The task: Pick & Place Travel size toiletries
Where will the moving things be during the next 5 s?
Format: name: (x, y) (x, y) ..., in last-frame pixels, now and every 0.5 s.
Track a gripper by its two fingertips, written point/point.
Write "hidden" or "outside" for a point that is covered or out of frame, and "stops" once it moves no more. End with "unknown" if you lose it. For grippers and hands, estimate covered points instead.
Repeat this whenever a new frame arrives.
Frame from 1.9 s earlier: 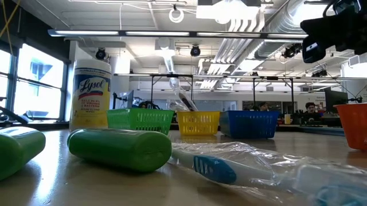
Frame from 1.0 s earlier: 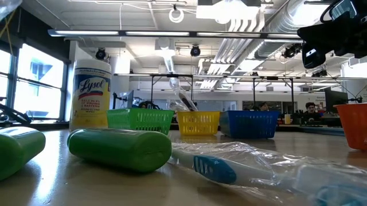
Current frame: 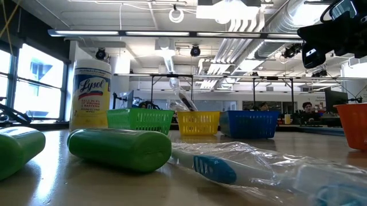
robot's left gripper: outside outside outside outside outside outside (80, 40)/(80, 40) (77, 56)/(77, 56) (78, 64)/(78, 64) (84, 66)/(84, 66) (85, 66)/(85, 66)
robot's right gripper: (299, 33)/(299, 33) (299, 32)/(299, 32) (299, 32)/(299, 32) (299, 32)/(299, 32) (299, 32)/(299, 32) (299, 30)/(299, 30) (299, 29)/(299, 29) (293, 37)/(293, 37) (293, 37)/(293, 37) (286, 37)/(286, 37) (278, 20)/(278, 20)

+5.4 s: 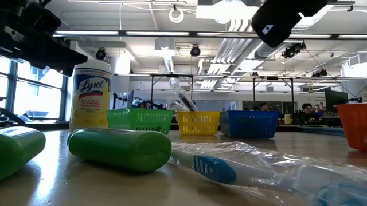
robot's left gripper: (86, 59)/(86, 59) (86, 58)/(86, 58) (86, 58)/(86, 58) (87, 58)/(87, 58) (87, 59)/(87, 59) (87, 58)/(87, 58) (88, 58)/(88, 58) (84, 45)/(84, 45) (101, 51)/(94, 48) (126, 94)/(74, 82) (134, 141)/(71, 140)
robot's right gripper: (257, 21)/(257, 21) (277, 31)/(269, 40) (255, 97)/(248, 126) (209, 111)/(217, 132) (205, 18)/(205, 43) outside outside (288, 15)/(288, 15) (282, 23)/(282, 23) stops

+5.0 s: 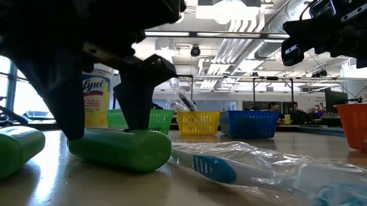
green travel-size bottle: (119, 150) (124, 146) (129, 103) (192, 43) (230, 35) (243, 62) (247, 91) (244, 106) (246, 113) (245, 124) (245, 124)
robot's left gripper: (134, 141)/(71, 140) (127, 161)/(79, 168) (115, 141)/(89, 142) (200, 50)/(191, 51) (231, 42)/(227, 45) (247, 66)/(248, 64) (241, 93)/(247, 90) (241, 110)/(247, 108) (240, 112)/(255, 105) (214, 46)/(218, 40) outside
robot's right gripper: (284, 24)/(284, 24) (284, 25)/(284, 25) (284, 25)/(284, 25) (284, 25)/(284, 25) (284, 27)/(284, 27) (281, 26)/(281, 26) (283, 15)/(283, 15) (284, 15)/(284, 15) (286, 14)/(286, 14) (285, 17)/(285, 17) (284, 18)/(284, 18)

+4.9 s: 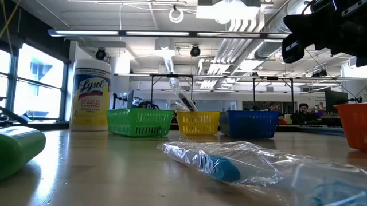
blue and white toothbrush in clear wrapper: (267, 172) (267, 172) (267, 172) (267, 172) (267, 170) (267, 160) (267, 150) (236, 57) hidden hidden hidden
robot's left gripper: outside (105, 4)/(104, 4) (91, 50)/(91, 50) (130, 68)/(127, 68) (188, 115)/(159, 121) (200, 157)/(157, 169) (182, 168)/(174, 170) (201, 69)/(200, 69) outside outside outside
robot's right gripper: (285, 18)/(285, 18) (284, 20)/(284, 20) (277, 31)/(277, 31) (276, 34)/(275, 34) (282, 30)/(282, 30) (283, 29)/(283, 29) (283, 29)/(283, 29) (283, 29)/(283, 29) (286, 18)/(286, 18) (279, 22)/(279, 22) (269, 12)/(269, 12)

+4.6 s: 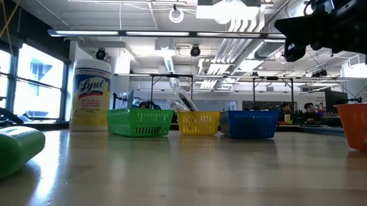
blue and white toothbrush in clear wrapper: hidden hidden hidden (210, 7) (233, 6) (256, 4) (278, 3) (290, 14) (302, 24) (280, 30) (237, 43)
robot's left gripper: outside outside (212, 8)/(212, 8) (218, 8)/(218, 7) (218, 9)/(218, 7) (198, 20)/(192, 4) (130, 50)/(127, 46) (110, 70)/(110, 70) stops
robot's right gripper: (276, 22)/(276, 22) (260, 14)/(260, 14) outside outside outside outside outside (293, 3)/(292, 4) (295, 25)/(295, 26) (273, 36)/(273, 37) (227, 43)/(227, 44)

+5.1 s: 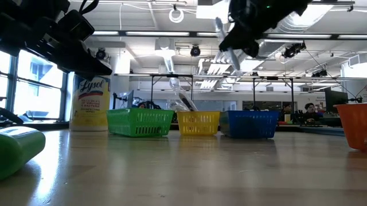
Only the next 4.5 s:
blue and white toothbrush in clear wrapper: (228, 46) (221, 66) (218, 72) (208, 81) (196, 92) (196, 96) (200, 101) (198, 106) stops
robot's left gripper: (111, 72)/(111, 72) (111, 72)/(111, 72) (111, 73)/(111, 73) (111, 73)/(111, 73) (109, 76)/(109, 76) (108, 76)/(108, 76) (108, 76)/(108, 76) (108, 76)/(108, 76) stops
robot's right gripper: (221, 48)/(221, 49) (211, 70)/(211, 70) (214, 81)/(215, 81) (201, 84)/(201, 84) (189, 96)/(190, 97) (186, 101)/(188, 102) (192, 104)/(194, 106) (191, 102)/(201, 110) (195, 82)/(205, 91) outside

